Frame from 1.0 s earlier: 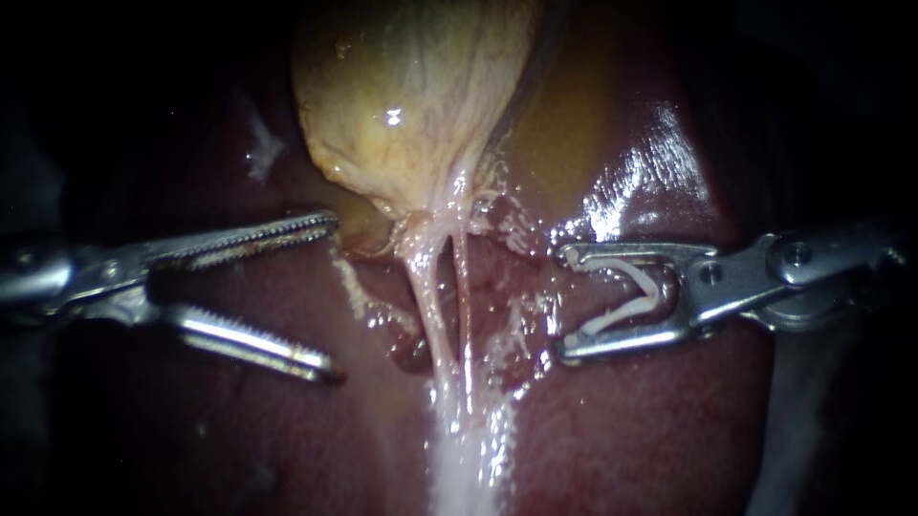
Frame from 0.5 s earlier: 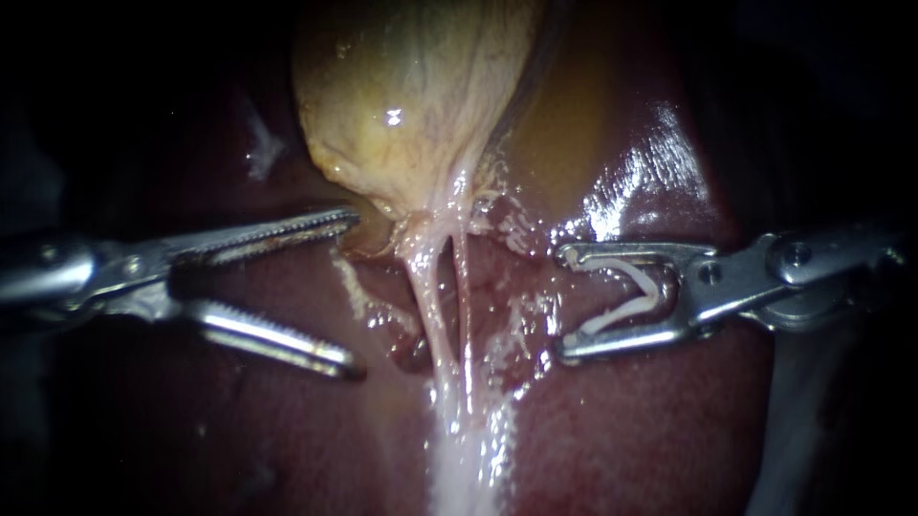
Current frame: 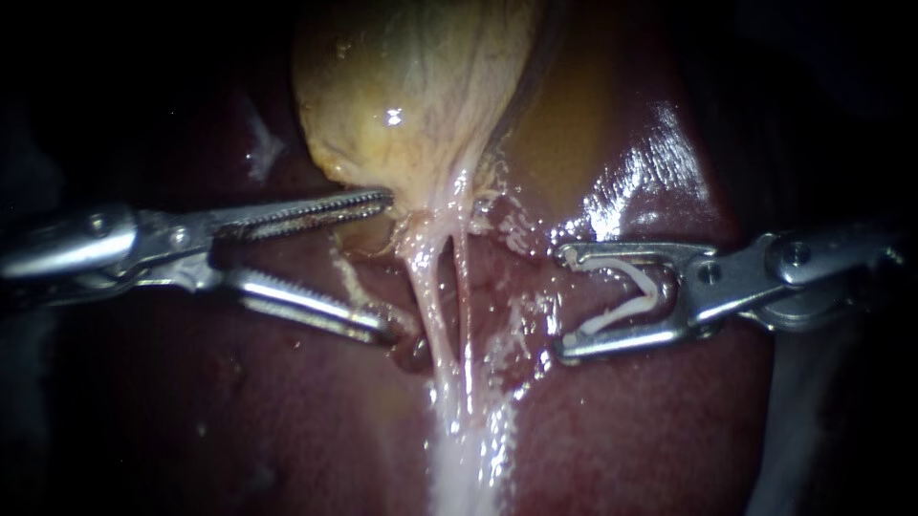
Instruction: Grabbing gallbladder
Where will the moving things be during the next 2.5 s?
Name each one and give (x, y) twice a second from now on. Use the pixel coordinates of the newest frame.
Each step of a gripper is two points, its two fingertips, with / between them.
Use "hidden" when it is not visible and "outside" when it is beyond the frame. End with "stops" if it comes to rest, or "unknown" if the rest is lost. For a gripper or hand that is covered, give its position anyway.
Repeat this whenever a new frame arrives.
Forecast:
left gripper: (393, 198)/(397, 338) (436, 226)/(442, 269) (425, 209)/(429, 225) (412, 211)/(416, 226) (374, 171)/(380, 191) (367, 161)/(373, 183)

